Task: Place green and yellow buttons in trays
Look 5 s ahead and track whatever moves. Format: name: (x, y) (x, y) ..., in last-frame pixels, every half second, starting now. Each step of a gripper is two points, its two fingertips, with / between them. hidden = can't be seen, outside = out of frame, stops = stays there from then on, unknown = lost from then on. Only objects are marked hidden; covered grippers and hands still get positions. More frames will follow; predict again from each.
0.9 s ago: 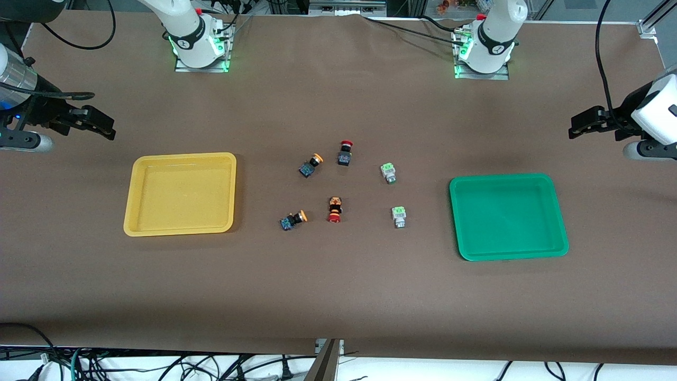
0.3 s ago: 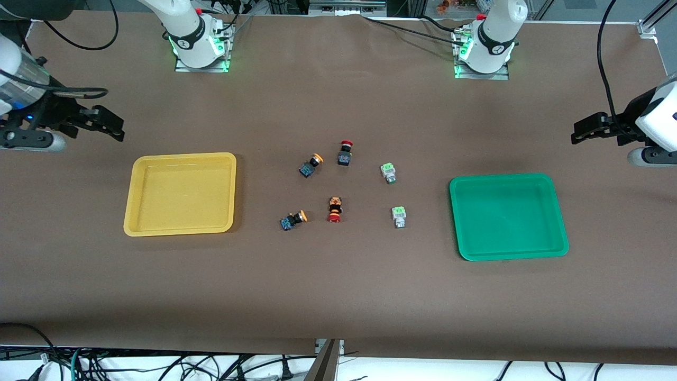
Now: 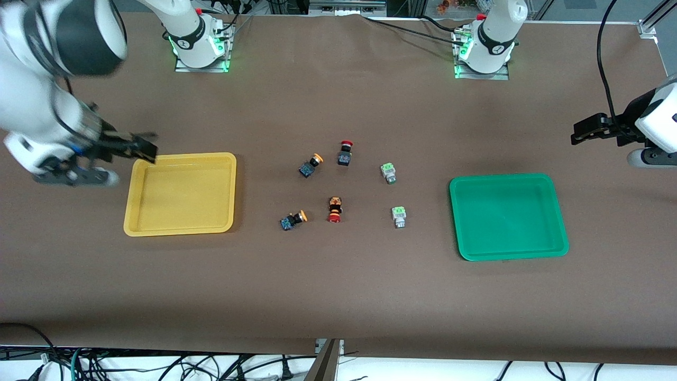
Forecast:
yellow button with blue-black body: (293, 220) (293, 220) (289, 218) (281, 215) (248, 207) (185, 193) (183, 188) (183, 188) (183, 188) (183, 188) hidden
yellow button with blue-black body: (311, 165) (311, 165) (311, 165) (311, 165) (311, 165) (311, 165) (311, 165) (311, 165) (311, 165) (305, 167) (270, 177)
robot's left gripper: (573, 140)/(616, 141) (566, 143)/(607, 144) (494, 171)/(529, 168) (435, 190)/(465, 183) (387, 183)/(413, 173) (377, 175)/(402, 166) (379, 172)/(397, 166) (384, 174)/(394, 170) (430, 191)/(443, 190) (470, 204)/(482, 205) (467, 206)/(485, 207)
robot's right gripper: (113, 159)/(152, 160) (217, 202)/(246, 210) (269, 214)/(287, 233) (283, 212)/(295, 227) (242, 207)/(254, 213) (175, 195)/(188, 197) (180, 184)/(203, 191) (265, 171)/(283, 185) (302, 161)/(318, 176) (307, 164)/(316, 171) (229, 176)/(240, 180)

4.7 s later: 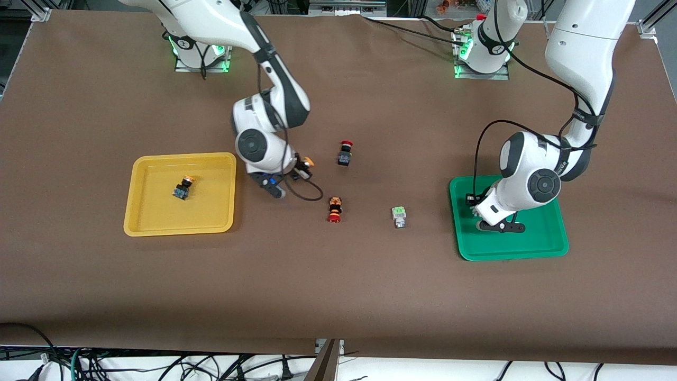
yellow button with blue-black body: (301, 168) (256, 181) (211, 193) stops
green button with white body: (399, 216) (399, 216) (399, 216) hidden hidden hidden hidden (508, 214) (513, 208) stops
robot's left gripper: (470, 204)/(482, 205) (459, 208)/(483, 210) (403, 216)/(431, 211) (385, 220)/(413, 216) (388, 218)/(405, 216) (402, 220)/(414, 219) (471, 226)/(484, 227) (502, 212)/(514, 213) (504, 209)/(523, 212) (521, 209)/(554, 212) (563, 202)/(604, 205)
robot's right gripper: (297, 165)/(306, 172) (213, 180)/(224, 184) (203, 188)/(220, 193) (195, 184)/(224, 192) (158, 166)/(190, 174) (96, 129)/(132, 135) (80, 119)/(120, 122) (73, 126)/(114, 129) (74, 134)/(116, 137) (82, 134)/(124, 136) (82, 134)/(124, 136)

